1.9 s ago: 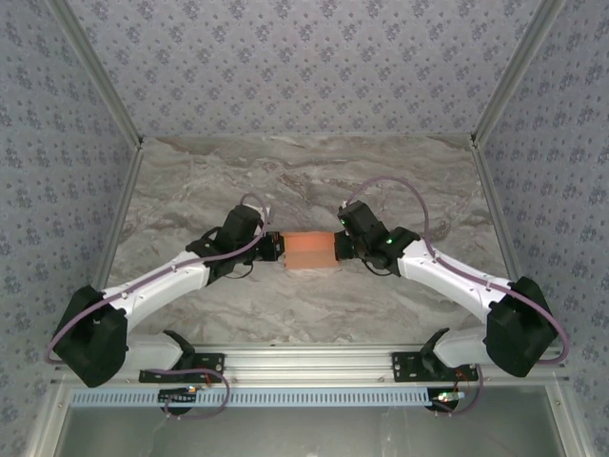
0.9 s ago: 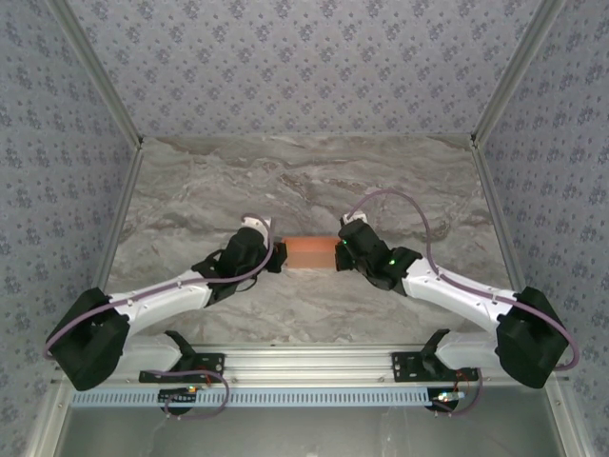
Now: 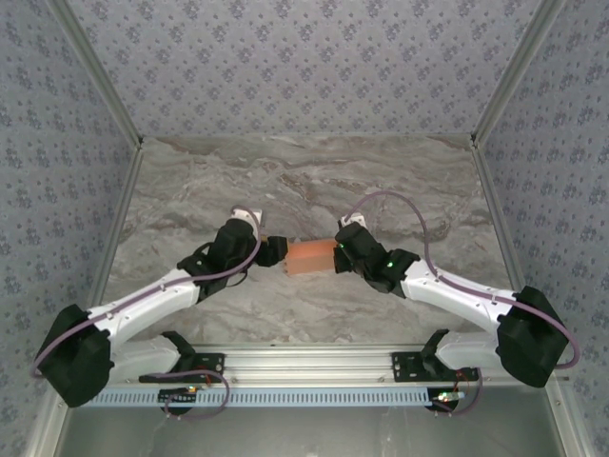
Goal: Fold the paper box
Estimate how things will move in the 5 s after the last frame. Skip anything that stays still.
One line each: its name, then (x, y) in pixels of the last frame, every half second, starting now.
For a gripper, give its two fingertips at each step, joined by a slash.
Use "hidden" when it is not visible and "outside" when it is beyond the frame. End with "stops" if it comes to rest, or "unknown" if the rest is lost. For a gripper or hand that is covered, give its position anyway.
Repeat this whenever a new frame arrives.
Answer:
robot's left gripper: (265, 239)/(284, 241) (270, 240)/(288, 240) (271, 244)/(288, 244) (272, 244)/(288, 244) (272, 244)/(288, 244) (271, 246)/(287, 246) stops
robot's right gripper: (343, 247)/(343, 247) (344, 248)/(344, 248) (339, 249)/(347, 247) (336, 238)/(354, 234) (336, 236)/(352, 234) (335, 240)/(350, 238) (335, 242)/(349, 241) (332, 243)/(348, 240) (337, 245)/(350, 244) (337, 248)/(345, 247) (338, 246)/(344, 246)

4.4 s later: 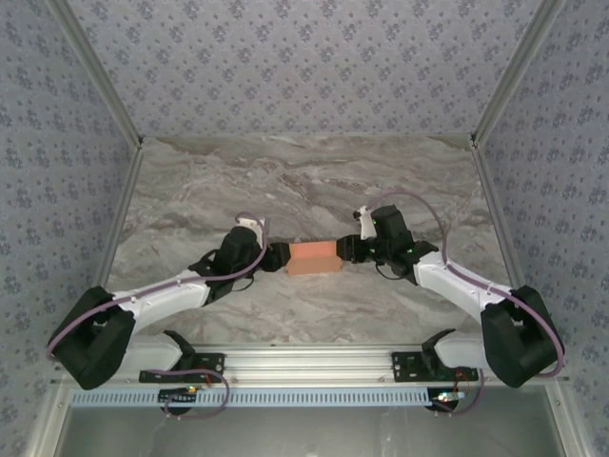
orange paper box: (314, 258) (314, 259) (314, 259) (315, 259) (317, 256) (319, 247) (321, 239) (322, 240) stops
robot's left gripper: (274, 249)/(288, 249) (274, 250)/(288, 250) (269, 248)/(289, 248) (276, 254)/(294, 252) (286, 249)/(300, 247) (290, 223)/(305, 221) (290, 223)/(305, 222) (292, 253)/(308, 252) (285, 251)/(305, 252) (235, 226)/(265, 228) (172, 238)/(205, 225)
robot's right gripper: (337, 248)/(345, 247) (338, 246)/(344, 246) (336, 243)/(350, 243) (333, 247)/(348, 246) (332, 245)/(344, 244) (336, 224)/(347, 224) (335, 227)/(346, 226) (336, 256)/(349, 253) (340, 256)/(360, 250) (368, 231)/(405, 223) (402, 232)/(440, 235)

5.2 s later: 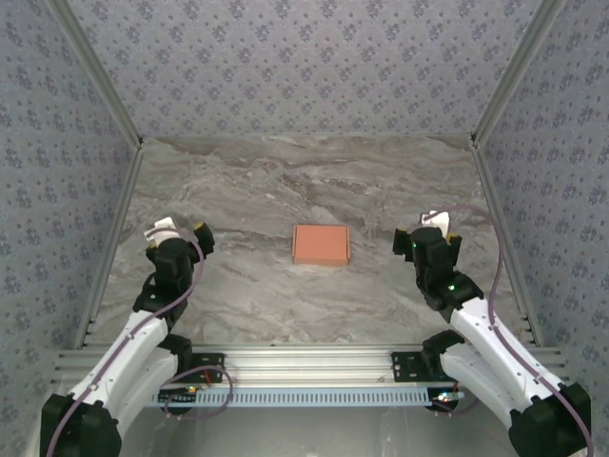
robot's left gripper: (165, 240)/(198, 226) (157, 239)/(191, 226) (158, 239)/(192, 230) (160, 225)/(192, 217) (171, 222)/(203, 218) stops
robot's right gripper: (406, 230)/(443, 235) (417, 230)/(453, 239) (419, 228)/(453, 235) (408, 215)/(442, 218) stops

